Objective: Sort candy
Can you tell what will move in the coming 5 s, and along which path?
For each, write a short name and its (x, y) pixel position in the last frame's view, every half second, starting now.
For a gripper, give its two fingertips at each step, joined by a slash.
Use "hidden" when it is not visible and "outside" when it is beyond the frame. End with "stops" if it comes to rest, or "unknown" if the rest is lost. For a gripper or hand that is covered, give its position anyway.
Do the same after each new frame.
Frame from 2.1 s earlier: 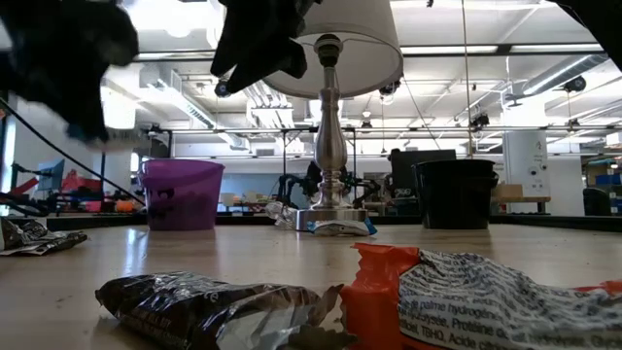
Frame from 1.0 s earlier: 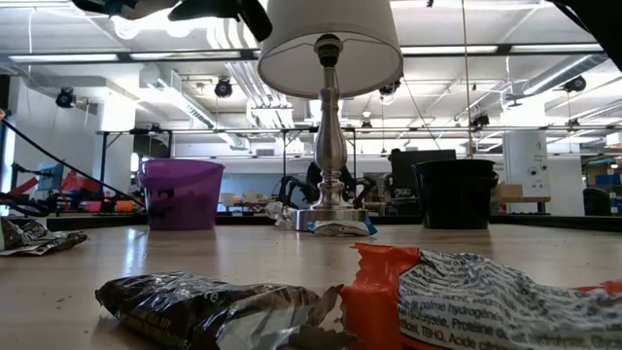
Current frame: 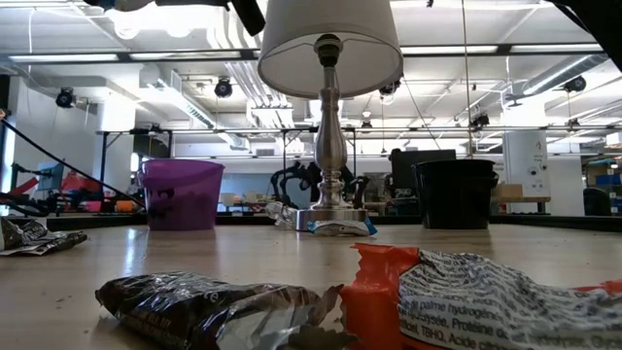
blue and white candy bar: (134, 1) (134, 1) (141, 6) (202, 49) (331, 108) (385, 73) (401, 23) (439, 48) (460, 86) (463, 122) (467, 127)
robot's left gripper: (130, 1)/(130, 1) (141, 8)/(140, 7) (136, 9)/outside (111, 21)/outside (100, 36)/(77, 18) (96, 41)/(73, 24) (96, 41)/(73, 25) (96, 41)/(73, 25) (103, 44)/(85, 29) (111, 54)/(96, 44) (105, 56)/(96, 49)
robot's right gripper: outside/(158, 6) outside outside (183, 36)/(185, 38) (341, 102)/(342, 103) (396, 70)/(398, 71) (403, 11)/(404, 12) (446, 34)/(447, 35) (460, 80)/(461, 80) (462, 110)/(463, 110) (466, 118)/(467, 118)

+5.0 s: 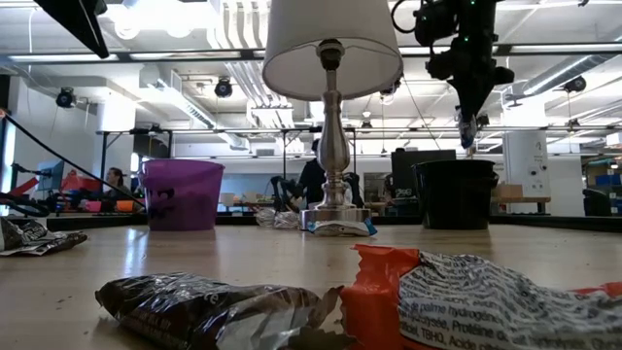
robot's left gripper: (105, 56)/(96, 49) (107, 55)/(98, 48) (106, 56)/(97, 49) (103, 58)/(93, 53) (79, 61)/(68, 50) (83, 61)/(66, 52) (84, 61)/(66, 52) (84, 62)/(70, 51) (85, 61)/(73, 50) (90, 57)/(80, 44) (91, 57)/(81, 43)
robot's right gripper: (466, 118)/(467, 118) (462, 118)/(467, 118) (497, 95)/(508, 96) (500, 54)/(511, 60) (465, 38)/(475, 52) (491, 23)/(493, 53) (515, 22)/(501, 74) (557, 96)/(517, 142) (607, 121)/(533, 177) (614, 163)/(533, 213) (604, 204)/(524, 250)

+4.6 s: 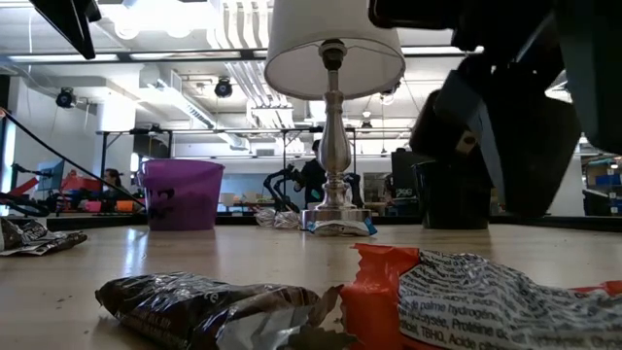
orange and white candy packet: (481, 303) (484, 302) (485, 298) (515, 288) (290, 14) (256, 8) (222, 3) (220, 3) (204, 20) (161, 101) (168, 120)
robot's left gripper: (91, 57)/(80, 44) (92, 56)/(81, 43) (92, 57)/(81, 44) (98, 55)/(89, 39) (124, 31)/outside (177, 9)/outside outside outside outside (150, 101)/(149, 101) (163, 116)/(163, 116)
robot's right gripper: (615, 183)/(533, 229) (617, 228)/(532, 269) outside outside (323, 50)/(323, 52) outside (225, 5)/(225, 6) (226, 4)/(226, 5) outside/(226, 5) outside/(241, 16) outside/(248, 26)

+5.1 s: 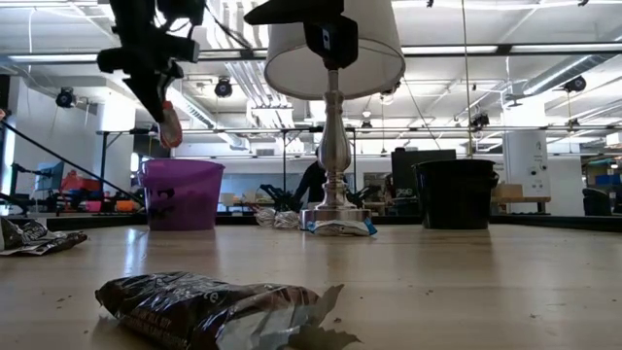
orange and white candy packet: (169, 123) (171, 139) (172, 152) hidden hidden hidden hidden hidden hidden hidden hidden
robot's left gripper: (161, 120)/(161, 120) (165, 131)/(165, 131) (164, 132)/(159, 133) (157, 125)/(151, 117) (156, 123)/(149, 116) (155, 123)/(149, 116) (157, 123)/(152, 116) (167, 122)/(165, 115) (172, 121)/(170, 114) stops
robot's right gripper: outside/(248, 26) (241, 8)/(252, 38) (254, 29)/(266, 58) (403, 150)/(420, 155) (521, 175)/(546, 170) outside outside outside outside outside (603, 154)/(604, 154)

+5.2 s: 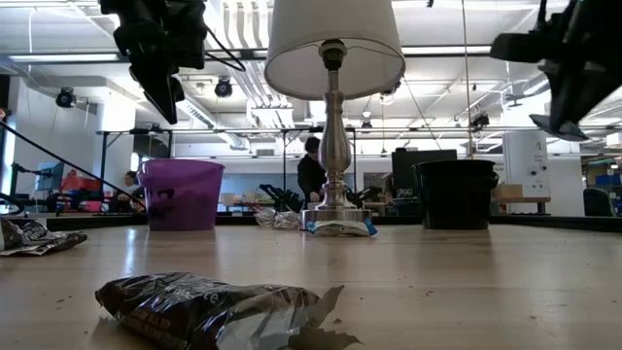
dark grey wrapped candy: (560, 128) (526, 118) (492, 107) (466, 111) (460, 127) (457, 133) (454, 135) (450, 136) hidden hidden hidden
robot's left gripper: (173, 122)/(169, 115) (173, 122)/(169, 115) (173, 122)/(169, 115) (174, 121)/(171, 115) (176, 121)/(173, 114) (179, 121)/(176, 115) (176, 126)/(173, 121) (176, 126)/(173, 121) (175, 126)/(173, 122) (125, 129)/(120, 124) (111, 116)/(104, 106)
robot's right gripper: (566, 135)/(567, 135) (518, 110)/(518, 111) (495, 99)/(495, 99) (466, 109)/(466, 109) (458, 127)/(458, 127) (457, 136)/(457, 136) (457, 135)/(458, 135) (448, 135)/(450, 135) (451, 135)/(463, 138) (465, 120)/(477, 129) (456, 124)/(467, 131)

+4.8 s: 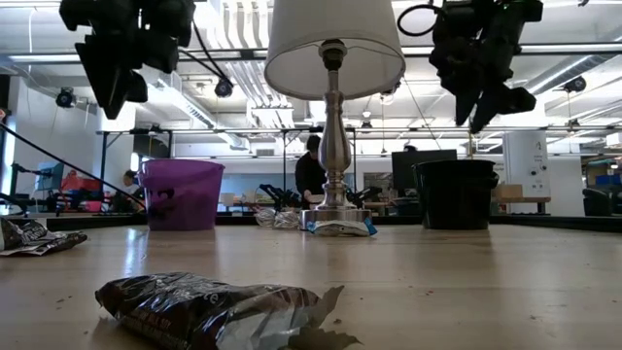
brown and silver candy packet: (21, 232) (21, 232) (21, 232) (21, 232) (21, 232) (21, 232) (21, 232) (21, 232) (25, 223) (28, 212) (73, 137)
robot's left gripper: (111, 118)/(105, 108) (105, 107)/(95, 95) (62, 88)/(52, 72) (56, 90)/(60, 81) (61, 109)/(75, 106) (32, 143)/(53, 146) (24, 186)/(46, 194) (10, 226)/(30, 233) (1, 243)/(4, 244) (30, 228)/(30, 228) (70, 127)/(70, 127)
robot's right gripper: (459, 124)/(471, 131) (453, 123)/(463, 130) (452, 123)/(464, 131) (437, 119)/(448, 127) (440, 119)/(447, 127) (449, 122)/(454, 128) stops

